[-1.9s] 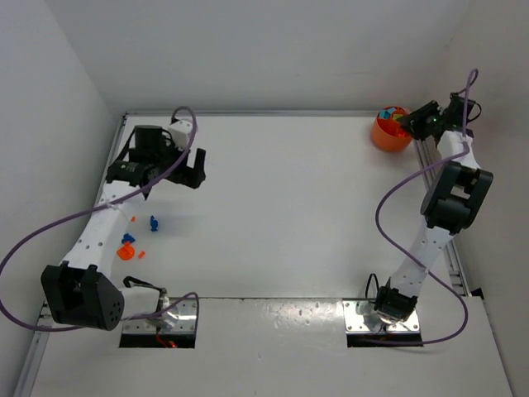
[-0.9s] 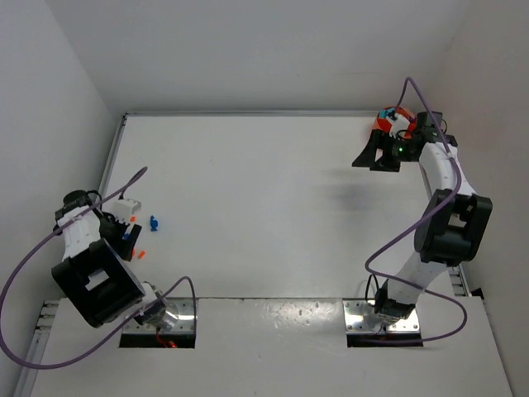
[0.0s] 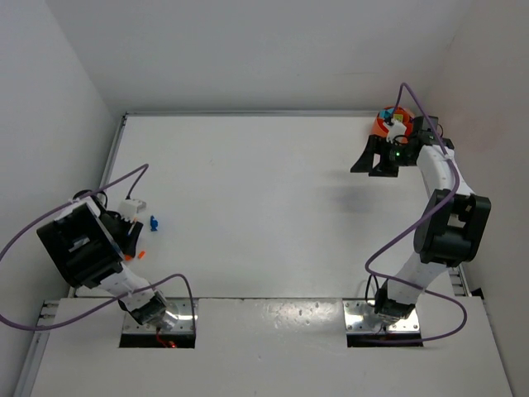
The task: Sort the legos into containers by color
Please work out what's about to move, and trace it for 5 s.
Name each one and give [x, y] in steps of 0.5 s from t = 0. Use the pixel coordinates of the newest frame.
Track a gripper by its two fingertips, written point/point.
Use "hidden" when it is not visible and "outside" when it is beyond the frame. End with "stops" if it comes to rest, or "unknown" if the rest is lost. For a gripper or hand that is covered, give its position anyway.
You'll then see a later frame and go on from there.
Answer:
round orange lego piece: [126, 252] [127, 252] [136, 249] [174, 211] [228, 197] [251, 198] [254, 197] [306, 156] [374, 128] [403, 130] [403, 131]
robot's left gripper: [121, 249]/[135, 255] [125, 249]/[136, 256] [133, 246]/[143, 254] [161, 197]/[169, 207] [233, 189]/[239, 201] [248, 193]/[255, 204] [249, 193]/[256, 203] [222, 174]/[240, 190] [213, 167]/[234, 183] stops
robot's right gripper: [351, 170]/[368, 174] [351, 171]/[367, 174] [349, 172]/[365, 176] [330, 167]/[342, 174] [285, 170]/[292, 180] [254, 188]/[262, 198] [246, 200]/[247, 200] [288, 161]/[289, 161] [377, 115]/[378, 116] [403, 127]/[404, 128] [406, 122]/[407, 123]

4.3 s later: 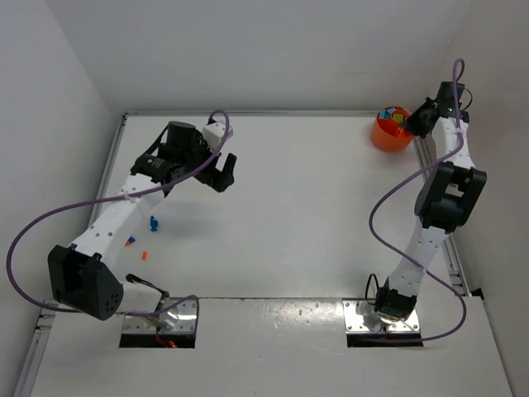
robot's left gripper: [211, 164]/[233, 180] [210, 164]/[233, 179] [209, 164]/[232, 180] [209, 164]/[232, 180] [197, 160]/[222, 174] [127, 188]/[157, 192] [124, 230]/[142, 235] [125, 224]/[151, 234] [123, 191]/[149, 198] [124, 205]/[137, 205] [127, 211]/[137, 211]
robot's right gripper: [401, 126]/[402, 127] [407, 119]/[408, 120] [406, 124]/[407, 126] [402, 125]/[407, 132] [394, 121]/[400, 126] [362, 151]/[376, 153] [354, 182]/[368, 182] [359, 194]/[375, 191] [360, 188]/[385, 176] [353, 212]/[373, 204] [352, 209]/[371, 204]

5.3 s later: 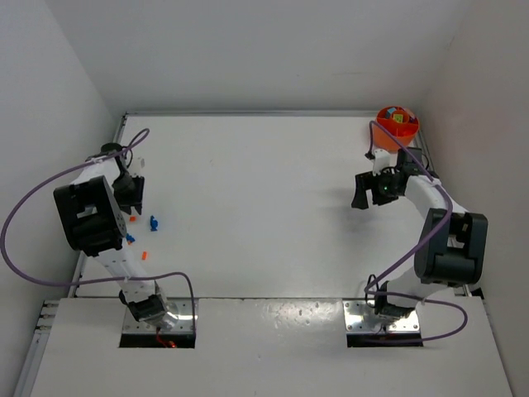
robot's left gripper: [131, 213]/[140, 213] [129, 216]/[138, 216] [131, 220]/[138, 219] [145, 205]/[149, 204] [220, 174]/[221, 174] [245, 185]/[246, 186] [248, 192]/[249, 193] [250, 197]/[250, 198] stops
robot's right gripper: [352, 205]/[371, 199] [353, 202]/[373, 196] [354, 200]/[373, 194] [336, 198]/[351, 191] [290, 181]/[295, 165] [267, 183]/[270, 165] [255, 191]/[253, 175] [249, 198]/[247, 186] [249, 202]/[246, 191] stops

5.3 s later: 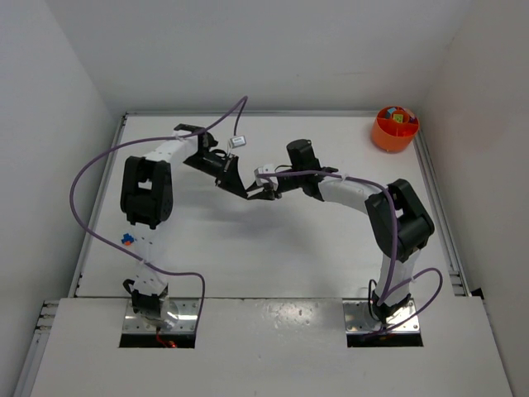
robot's left gripper: [247, 196]/[247, 196] [245, 194]/[247, 193] [226, 179]/[234, 181] [220, 134]/[245, 145] [208, 132]/[234, 139] [203, 136]/[230, 142] [191, 143]/[218, 148] [175, 169]/[200, 178] [136, 234]/[155, 246] [133, 241]/[149, 252] [135, 244]/[145, 250]
robot's right gripper: [246, 199]/[245, 193] [245, 196]/[245, 195] [277, 180]/[277, 179] [380, 144]/[381, 144] [404, 131]/[405, 131] [409, 129]/[410, 129] [405, 125]/[409, 126] [390, 131]/[396, 132] [359, 152]/[364, 151] [341, 180]/[345, 177] [340, 191]/[344, 188]

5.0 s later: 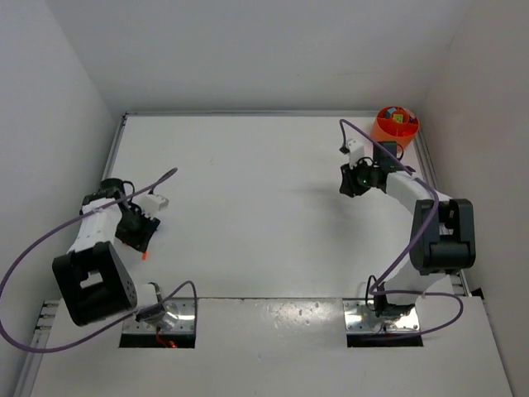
small oblong orange lego: [144, 256] [144, 256] [144, 256] [144, 255] [165, 213] [208, 160] [235, 160] [237, 163] [237, 164] hidden hidden
robot's left gripper: [136, 244]/[146, 251] [138, 250]/[149, 255] [138, 251]/[149, 255] [141, 254]/[144, 256] [157, 208]/[158, 208] [221, 160]/[222, 160] [238, 158]/[238, 158] [240, 161]/[240, 161] [240, 163]/[240, 163] [241, 163]/[241, 163] [229, 160]/[243, 161]
robot's right gripper: [340, 191]/[344, 188] [340, 189]/[345, 187] [340, 188]/[344, 185] [340, 188]/[344, 185] [330, 181]/[334, 178] [270, 155]/[276, 144] [242, 167]/[245, 150] [237, 169]/[238, 154] [236, 171]/[236, 158] [237, 166]/[238, 160] [276, 171]/[277, 166]

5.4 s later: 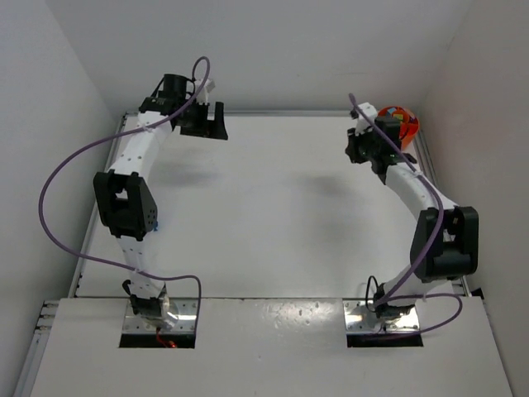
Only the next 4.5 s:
robot's left gripper: [205, 135]/[228, 137] [200, 130]/[224, 133] [204, 131]/[228, 136] [205, 131]/[230, 137] [202, 135]/[227, 141] [181, 158]/[205, 165] [132, 205]/[148, 208] [128, 245]/[140, 246] [119, 256]/[129, 256] [124, 257]/[133, 257]
robot's right gripper: [347, 150]/[352, 148] [388, 128]/[393, 129] [402, 125]/[407, 126] [401, 125]/[406, 126] [399, 131]/[411, 132] [372, 135]/[381, 133] [334, 142]/[342, 139] [331, 140]/[337, 139] [324, 151]/[331, 151] [323, 150]/[330, 149]

